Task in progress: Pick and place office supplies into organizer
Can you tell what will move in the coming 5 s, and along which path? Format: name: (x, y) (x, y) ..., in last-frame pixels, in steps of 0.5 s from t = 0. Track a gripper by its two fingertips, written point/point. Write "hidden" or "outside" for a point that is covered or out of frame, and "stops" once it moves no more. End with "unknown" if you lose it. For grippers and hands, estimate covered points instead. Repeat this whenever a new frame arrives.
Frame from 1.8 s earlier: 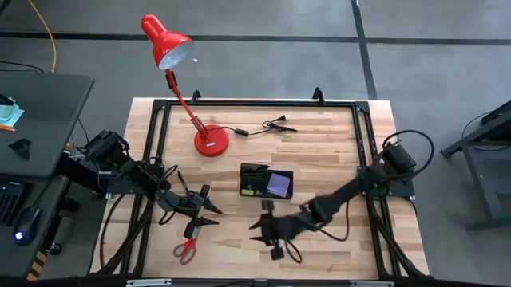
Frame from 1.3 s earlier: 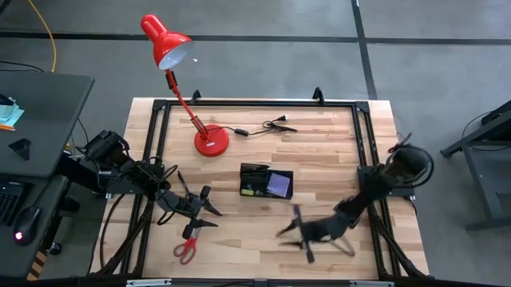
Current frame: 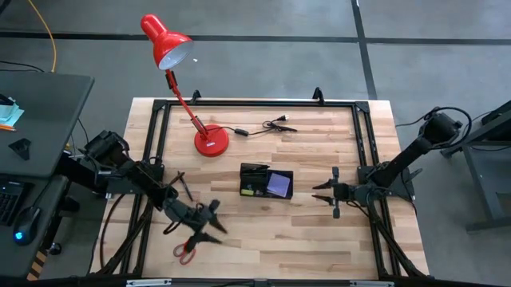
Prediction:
robot's left gripper: (228, 232)/(224, 241) (225, 209)/(229, 217) (215, 216)/(217, 224) (206, 224)/(208, 232) (200, 219)/(203, 228) (201, 225)/(203, 234) (191, 243)/(194, 252) (185, 252)/(185, 252) (184, 259)/(184, 259) (191, 258)/(191, 258) (209, 240)/(209, 240)

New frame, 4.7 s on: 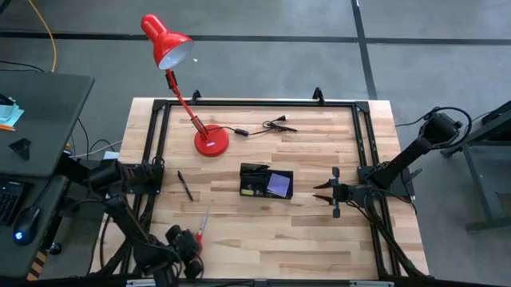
red-handled scissors: (197, 238) (197, 239) (197, 241) (197, 242) (208, 235) (215, 229) (218, 224) (221, 220) stops
robot's left gripper: (199, 250)/(199, 250) (207, 240)/(207, 240) (201, 251)/(201, 251) (199, 250)/(199, 250) (206, 241)/(206, 241) (213, 232)/(213, 232) (218, 228)/(218, 229) (210, 229)/(213, 235) (204, 221)/(208, 228) (205, 225)/(208, 234) (203, 221)/(204, 229)

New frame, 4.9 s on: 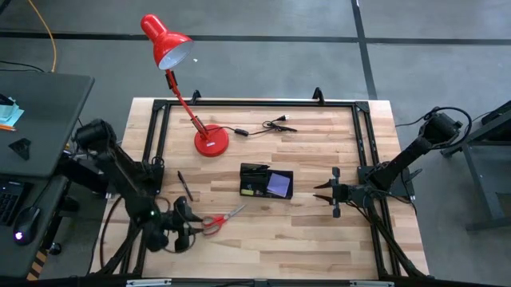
robot's left gripper: (203, 222)/(203, 231) (206, 222)/(206, 231) (209, 224)/(209, 233) (209, 223)/(209, 232) (210, 223)/(211, 229) (212, 226)/(212, 226) (213, 231)/(213, 235) (208, 242)/(207, 254) (213, 243)/(213, 255) (215, 242)/(215, 252) (218, 238)/(219, 246)

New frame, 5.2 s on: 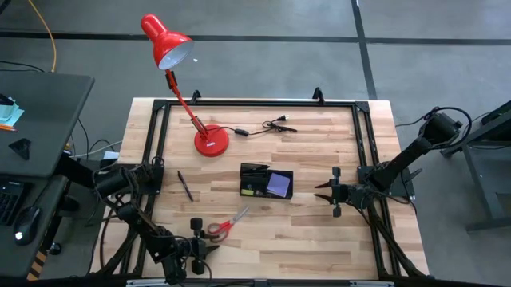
red-handled scissors: (225, 226) (228, 225) (228, 223) (228, 223) (228, 224) (229, 224) (232, 228) (236, 233) stops
robot's left gripper: (220, 237)/(220, 244) (220, 239)/(220, 240) (221, 239)/(221, 239) (222, 238)/(222, 241) (220, 236)/(221, 245) (221, 237)/(222, 238) (223, 238)/(223, 239) (225, 238)/(225, 238) (225, 248)/(225, 250) (230, 246)/(230, 253) (227, 243)/(228, 249)

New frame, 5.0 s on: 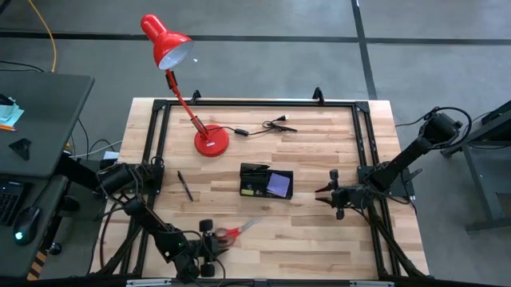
robot's right gripper: (315, 198)/(314, 192) (314, 198)/(314, 192) (311, 197)/(311, 192) (311, 187)/(312, 183) (310, 191)/(311, 187) (302, 199)/(302, 194) (288, 203)/(288, 198) (268, 216)/(268, 210) (257, 223)/(255, 215) (258, 224)/(257, 216) (259, 234)/(257, 227)

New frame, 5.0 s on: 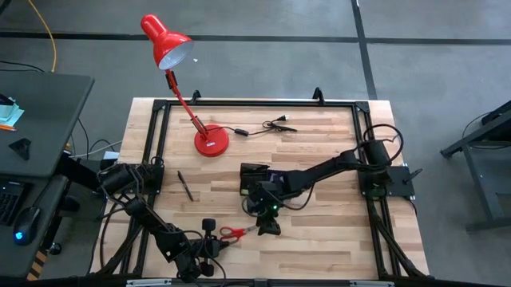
red-handled scissors: (241, 232) (241, 232) (242, 234) (242, 234) (242, 234) (242, 234) (242, 234) (243, 236) (244, 239) (248, 244) (252, 238)
robot's left gripper: (228, 244)/(228, 244) (228, 244)/(228, 244) (229, 243)/(229, 243) (228, 244)/(228, 244) (228, 243)/(228, 243) (229, 243)/(229, 243) (229, 242)/(229, 242) (229, 248)/(229, 249) (234, 247)/(234, 258) outside (216, 267)/(210, 280)
robot's right gripper: (259, 234)/(257, 227) (249, 232)/(247, 224) (253, 229)/(252, 221) (247, 227)/(246, 219) (252, 235)/(251, 227) (253, 235)/(252, 230) (254, 234)/(254, 233) (255, 237)/(255, 237) (257, 239)/(257, 239) (260, 242)/(260, 242) (267, 240)/(267, 240)

